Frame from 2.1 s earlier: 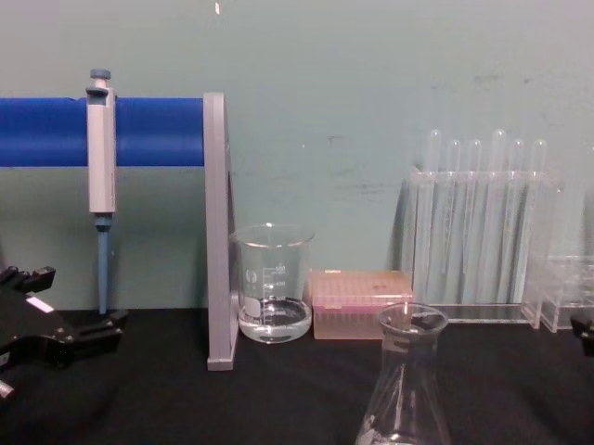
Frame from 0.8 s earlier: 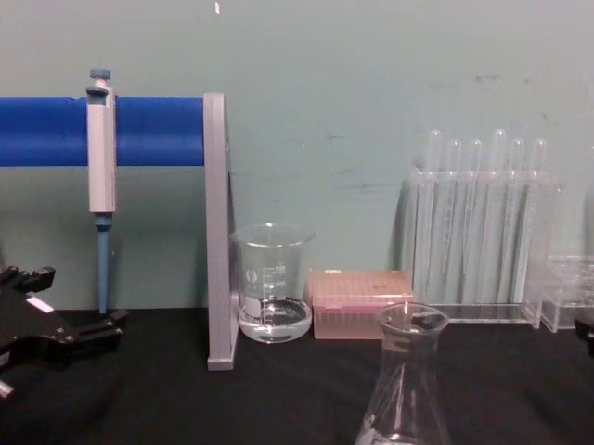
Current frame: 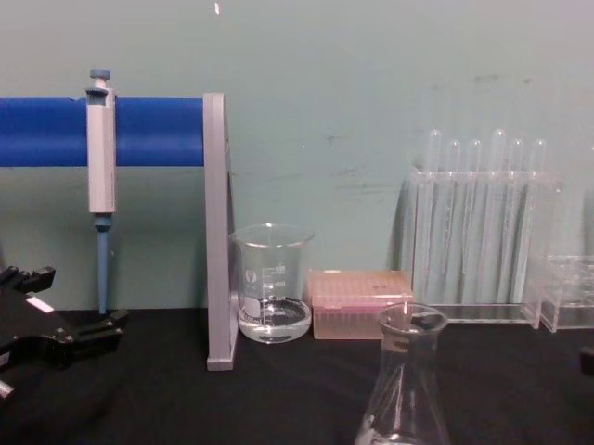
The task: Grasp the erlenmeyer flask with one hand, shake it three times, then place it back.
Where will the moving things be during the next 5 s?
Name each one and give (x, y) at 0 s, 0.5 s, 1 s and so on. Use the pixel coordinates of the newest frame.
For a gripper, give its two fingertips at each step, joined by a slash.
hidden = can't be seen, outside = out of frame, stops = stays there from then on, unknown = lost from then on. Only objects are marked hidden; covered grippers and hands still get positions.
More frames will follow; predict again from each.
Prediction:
robot's right gripper: (590, 355)/outside (555, 369)/outside (522, 385)/(549, 324) (491, 396)/(510, 330) (447, 403)/(463, 335) (416, 390)/(438, 329) (390, 385)/(414, 327) (384, 385)/(408, 328) (374, 383)/(398, 326) stops

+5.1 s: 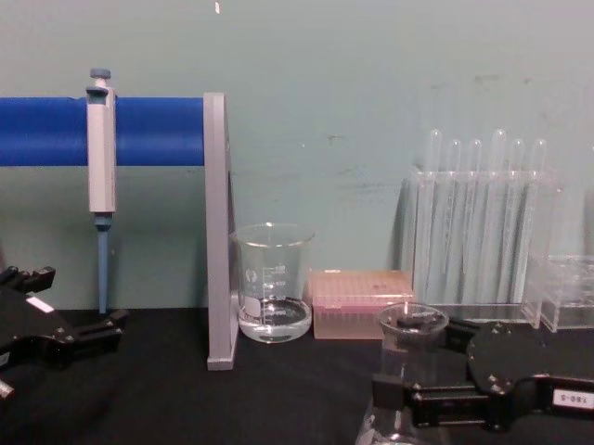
glass erlenmeyer flask: (405, 413) (405, 413) (405, 413) (405, 407) (407, 392) (445, 291) (450, 274) (454, 257) (360, 277) (327, 284) (454, 241)
robot's right gripper: (373, 382)/(397, 326) (373, 379)/(395, 329) (378, 365)/(389, 340) (378, 365)/(389, 340) (386, 333)/(399, 311) (431, 219)/(451, 205) (492, 172)/(519, 163) (449, 181)/(473, 170) (317, 196)/(332, 175) (295, 204)/(310, 182) (441, 159)/(467, 149)

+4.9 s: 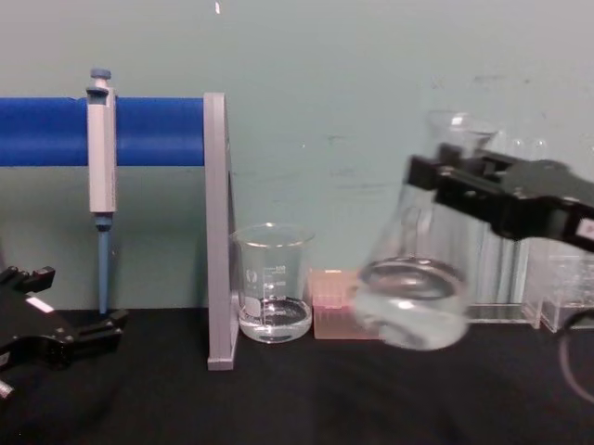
glass erlenmeyer flask: (426, 242) (567, 238) (500, 251) (374, 277) (363, 282) (465, 255) (564, 248) (503, 269) (398, 310) (388, 340) (390, 375)
robot's right gripper: (413, 163)/(437, 152) (555, 164)/(589, 155) (489, 175)/(519, 164) (344, 202)/(368, 184) (326, 208)/(349, 189) (451, 176)/(479, 164) (577, 173)/outside (489, 192)/(514, 180) (373, 232)/(393, 214) (366, 261)/(384, 243) (367, 308)/(384, 289)

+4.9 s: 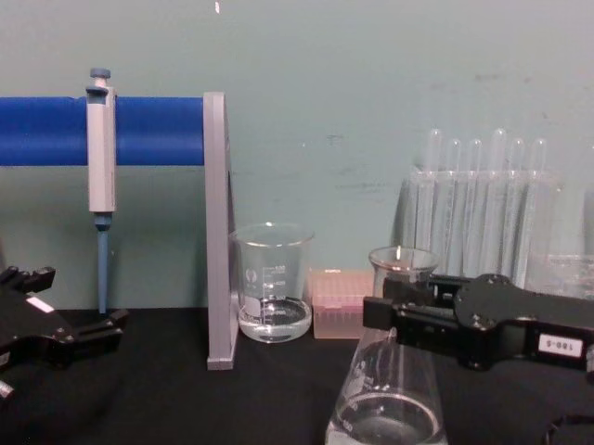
glass erlenmeyer flask: (391, 373) (389, 387) (388, 400) (386, 408) stops
robot's right gripper: (367, 302)/(384, 283) (365, 326)/(382, 306) (361, 344)/(377, 323) (359, 353)/(375, 331) (357, 358)/(373, 336) (357, 359)/(373, 338) (355, 367)/(374, 341) (349, 377)/(383, 330) (349, 375)/(384, 328) (352, 379)/(388, 332) (382, 402)/(413, 349)

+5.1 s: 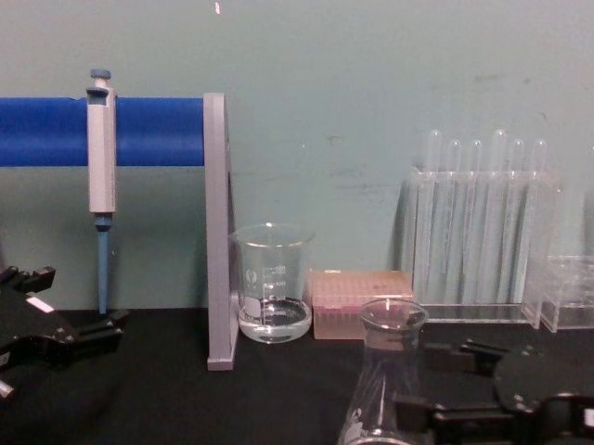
robot's right gripper: (396, 405)/(427, 352) (476, 356)/(516, 315) (530, 246)/outside (536, 289)/outside (525, 343)/outside stops

